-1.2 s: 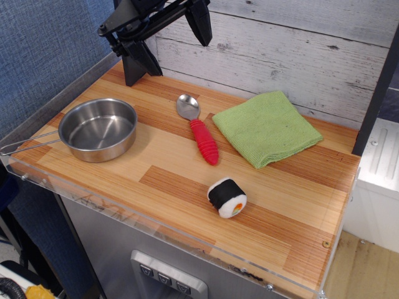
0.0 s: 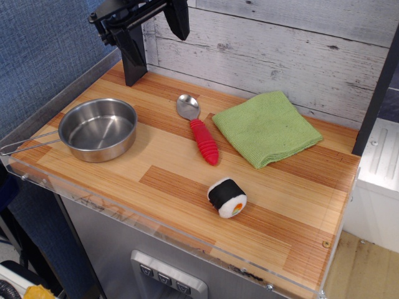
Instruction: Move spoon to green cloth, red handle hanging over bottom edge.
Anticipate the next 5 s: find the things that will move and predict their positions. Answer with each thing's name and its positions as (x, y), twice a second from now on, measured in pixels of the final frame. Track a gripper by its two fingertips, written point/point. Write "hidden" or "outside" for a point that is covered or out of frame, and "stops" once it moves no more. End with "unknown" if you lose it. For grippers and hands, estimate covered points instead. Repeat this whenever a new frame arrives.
metal spoon with red handle: (198, 129) (198, 129) (198, 129) (198, 129) (197, 129) (197, 130) (201, 124) (208, 103) (233, 78) (282, 85) (297, 106)
black robot gripper: (141, 67)/(183, 40) (152, 94)/(193, 73) (163, 119)/(203, 103) (173, 141)/(213, 130) (180, 148)/(215, 140) (190, 145)/(211, 138) (194, 139)/(215, 132) (203, 119)/(224, 111) (228, 97)/(251, 88) (277, 105)/(302, 95) (291, 125)/(317, 117)

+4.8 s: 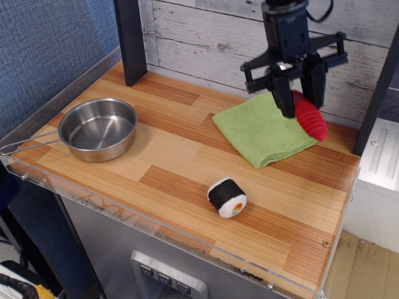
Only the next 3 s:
metal spoon with red handle: (295, 98) (299, 118) (303, 137) (305, 146) stops
black robot gripper: (289, 118)/(316, 109) (293, 137)/(318, 129) (297, 156)/(321, 149) (298, 164)/(325, 157) (290, 167)/(331, 156) (285, 150)/(328, 134) (291, 89)/(335, 64)

